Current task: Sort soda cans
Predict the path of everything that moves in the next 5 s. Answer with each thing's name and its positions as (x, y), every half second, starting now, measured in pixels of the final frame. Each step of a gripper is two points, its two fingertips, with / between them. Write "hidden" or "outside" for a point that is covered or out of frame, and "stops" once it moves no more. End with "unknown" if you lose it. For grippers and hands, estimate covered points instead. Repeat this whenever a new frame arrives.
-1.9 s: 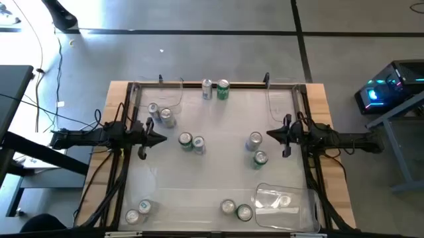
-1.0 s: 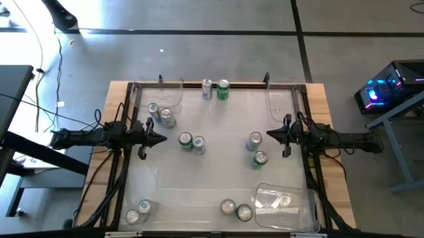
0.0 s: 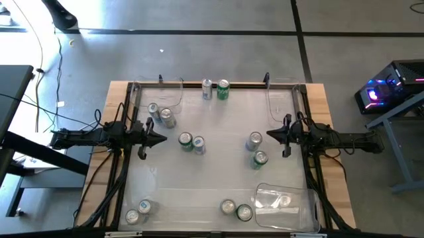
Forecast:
silver soda can: (254, 141) (254, 141) (254, 141) (254, 141) (254, 141) (254, 141) (254, 141) (254, 141) hidden hidden (292, 112)
robot's left gripper: (167, 139)/(167, 139) (167, 139)/(167, 139) (164, 134)/(164, 134) (163, 125)/(163, 125) stops
robot's right gripper: (266, 132)/(266, 132) (266, 132)/(266, 132) (292, 120)/(292, 120) (266, 110)/(266, 110) (257, 117)/(258, 116) (250, 134)/(254, 120) (252, 143)/(255, 129) (252, 146)/(254, 133) (252, 132)/(255, 120) (275, 109)/(281, 98) (290, 115)/(297, 106)

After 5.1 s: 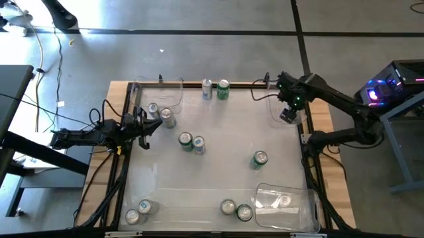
robot's left gripper: (163, 121)/(163, 122) (163, 121)/(163, 122) (163, 121)/(163, 121) (163, 121)/(163, 121) (163, 121)/(163, 121) (158, 112)/(159, 113) (163, 110)/(167, 120) (166, 103)/(173, 115) (169, 104)/(173, 117) (166, 109)/(170, 121) (167, 112)/(171, 124)
robot's right gripper: (289, 115)/(296, 107) (290, 121)/(297, 112) (290, 121)/(299, 112) (292, 113)/(301, 103) (272, 88)/(283, 78) (241, 118)/(242, 105) (232, 120)/(236, 107) stops

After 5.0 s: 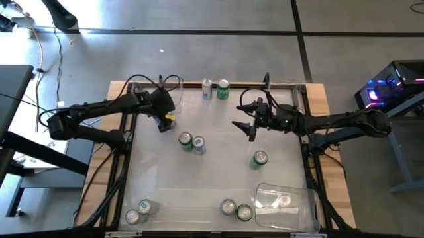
silver soda can: (168, 118) (169, 120) (192, 121) (217, 121) (224, 123) (225, 124) (225, 124) (225, 124) (225, 124) (225, 124) hidden
robot's left gripper: (167, 112)/(171, 124) (168, 115)/(171, 125) (191, 104)/(193, 116) (222, 109)/(223, 121) (226, 113)/(227, 125) (224, 111)/(225, 125) (208, 107)/(210, 122) (202, 105)/(206, 119) stops
robot's right gripper: (232, 122)/(236, 108) (232, 124)/(235, 110) (241, 117)/(246, 104) (246, 116)/(252, 106) (244, 117)/(250, 107) (244, 118)/(251, 108) (227, 125)/(230, 112) (223, 122)/(223, 109) (223, 127)/(222, 114) (223, 127)/(223, 116) (247, 116)/(250, 104)

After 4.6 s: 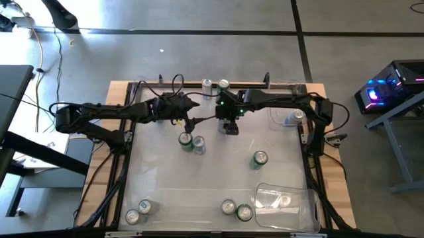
silver soda can: (225, 124) hidden hidden (278, 114) (279, 115) stops
robot's left gripper: (199, 105)/(204, 119) (203, 106)/(209, 119) (205, 106)/(209, 120) (205, 105)/(210, 119) (205, 104)/(210, 118) (205, 104)/(210, 118) (205, 104)/(210, 118) (204, 109)/(209, 121) (212, 137)/(209, 152) (207, 158)/(202, 174) (204, 160)/(201, 177)
robot's right gripper: (224, 126)/(224, 115) (258, 110)/(263, 99) (277, 102)/(284, 92) (277, 118)/(284, 109) (278, 121)/(286, 112) (281, 123)/(290, 114) (283, 114)/(293, 105) (273, 103)/(283, 93) (240, 143)/(245, 127) (226, 193)/(223, 176) (223, 207)/(220, 188)

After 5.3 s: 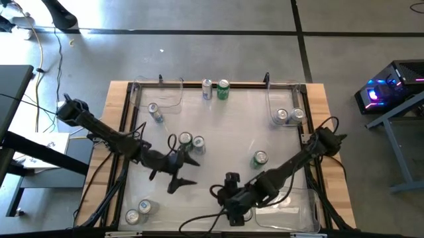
silver soda can: hidden hidden hidden hidden hidden (230, 159) (231, 160) (229, 159) (227, 158) (224, 156) (221, 156)
robot's left gripper: (199, 168)/(196, 185) (194, 172)/(192, 190) (194, 171)/(192, 188) (194, 171)/(192, 188) (193, 161)/(195, 178) (175, 135)/(178, 151) stops
robot's right gripper: (222, 211)/(222, 192) (224, 210)/(224, 191) (226, 212)/(226, 194) (225, 208)/(226, 193) (228, 176)/(230, 162) (225, 162)/(227, 149) (230, 165)/(231, 151) (229, 163)/(232, 149) (229, 162)/(232, 150) (223, 159)/(226, 146) (219, 157)/(221, 145)

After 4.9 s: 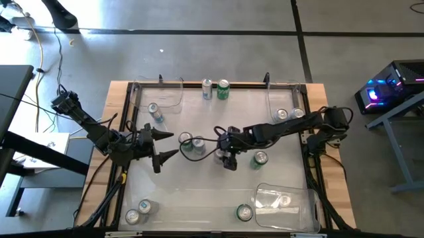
silver soda can: (221, 156) hidden hidden hidden (292, 103) stops
robot's right gripper: (220, 158)/(222, 145) (222, 147)/(225, 136) (271, 99)/(279, 91) (288, 95)/(299, 91) (289, 102)/(299, 99) (290, 102)/(300, 100) (289, 104)/(300, 101) (288, 104)/(300, 102) (287, 105)/(299, 102) (289, 105)/(302, 101) (291, 94)/(305, 90)

